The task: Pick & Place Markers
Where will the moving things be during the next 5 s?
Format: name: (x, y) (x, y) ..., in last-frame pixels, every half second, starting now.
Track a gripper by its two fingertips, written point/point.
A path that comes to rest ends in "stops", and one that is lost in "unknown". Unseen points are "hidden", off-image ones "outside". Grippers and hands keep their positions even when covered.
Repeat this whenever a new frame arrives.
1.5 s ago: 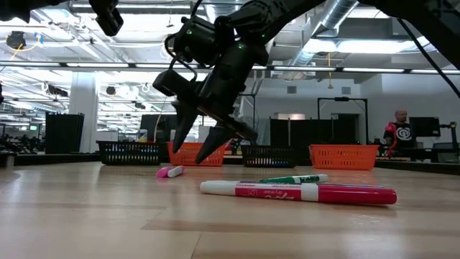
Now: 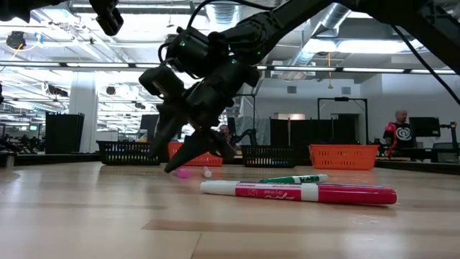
pink-capped marker: (206, 172) (208, 172) (210, 171) (210, 171) (210, 171) (213, 171) (223, 157) (238, 123) (252, 89) (258, 60) (258, 40)
pink-capped marker: (181, 172) (185, 172) (190, 172) stops
robot's right gripper: (151, 159)/(165, 171) (168, 158)/(180, 168) (206, 136)/(216, 141) (200, 144)/(217, 152) (204, 169)/(222, 172) (208, 181)/(223, 181) (223, 180)/(224, 180) (233, 148)/(234, 148) (253, 96)/(254, 96) (262, 56)/(263, 58) (259, 39)/(258, 41)

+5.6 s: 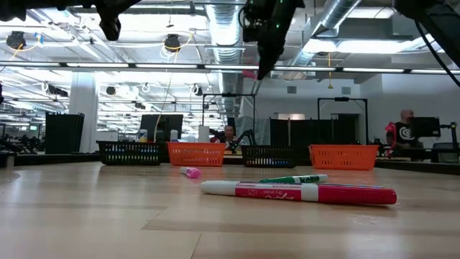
pink-capped marker: (257, 76) (267, 113) (267, 135) (270, 152) hidden hidden hidden hidden hidden hidden hidden
robot's left gripper: outside (162, 20)/(158, 1) (164, 21)/(160, 1) (164, 18)/outside (164, 18)/outside (164, 18)/outside (162, 16)/outside (146, 16)/outside outside stops
robot's right gripper: (260, 79)/(260, 79) (269, 117)/(269, 117) (268, 140)/(268, 140) (273, 159)/(273, 159) (271, 158)/(271, 157) (263, 131)/(263, 130) (246, 79)/(247, 90) (199, 54)/(204, 70) (168, 109)/(186, 121) (179, 166)/(199, 170) (181, 167)/(198, 170)

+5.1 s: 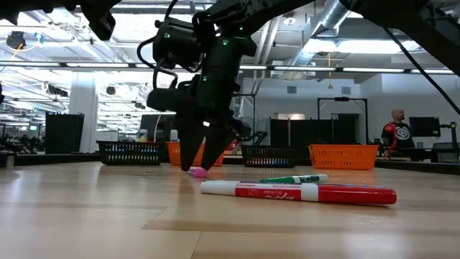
pink-capped marker: (196, 172) (212, 170) (237, 160) (254, 109) (268, 57) (270, 44) (261, 76) (259, 122) (264, 139) (264, 144) hidden
robot's left gripper: outside outside outside outside outside outside (141, 9)/outside (142, 11)/outside stops
robot's right gripper: (186, 169)/(202, 171) (204, 180)/(210, 179) (227, 164)/(229, 164) (245, 117)/(246, 117) (260, 57)/(260, 58) (267, 27)/(267, 28) (256, 71)/(255, 72) (254, 121)/(254, 122) (257, 139)/(257, 139) (258, 146)/(258, 147) (260, 143)/(260, 144)

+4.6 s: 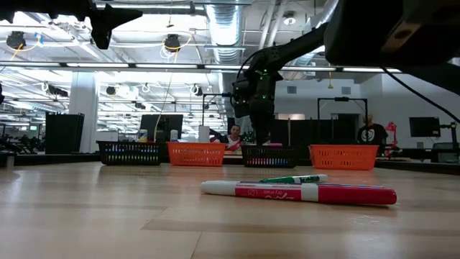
robot's left gripper: (143, 13)/outside (143, 13)/outside (143, 12)/outside (142, 11)/outside (139, 3)/outside outside outside (140, 4)/outside (140, 4)/outside (144, 8)/outside (145, 10)/outside
robot's right gripper: (258, 146)/(258, 147) (259, 132)/(259, 134) (276, 15)/(275, 19) outside (286, 27)/(279, 33) (339, 96)/(331, 100) (333, 125)/(324, 126) (305, 113)/(295, 114) (316, 121)/(296, 123) (299, 164)/(277, 163) (312, 195)/(290, 193)

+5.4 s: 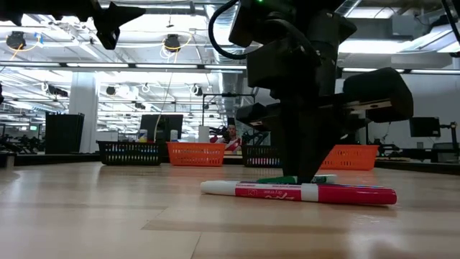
green marker: (297, 181) (292, 167) (301, 140) (314, 111) (327, 98) (339, 110) (343, 127) (340, 148) hidden hidden hidden
robot's right gripper: (298, 198)/(290, 197) (295, 183)/(290, 182) (295, 129)/(292, 129) (308, 92)/(307, 92) (325, 98)/(324, 98) (328, 107)/(328, 107) (335, 131)/(335, 131) (334, 156)/(334, 156) (332, 161)/(332, 161) (332, 158)/(332, 156) (327, 115)/(327, 118)

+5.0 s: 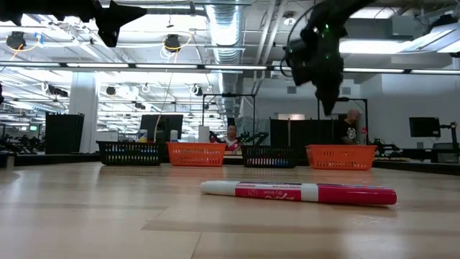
red marker: (298, 192) (298, 192) (298, 192) (298, 192) (298, 192) (298, 192) (298, 192) (299, 190) (300, 187) (298, 183) (294, 180)
blue marker: (300, 188) (300, 188) (300, 188) (300, 188) (300, 188) (300, 188) (300, 188) (297, 186) (295, 183) (290, 179) (284, 176)
robot's right gripper: (327, 115)/(327, 118) (328, 15)/(324, 30) outside (347, 107)/(332, 122) (317, 181)/(309, 182) (343, 180)/(329, 183) (303, 119)/(288, 136) (279, 191)/(270, 197) (284, 200)/(277, 201) (275, 137)/(269, 139) (271, 162)/(267, 161)

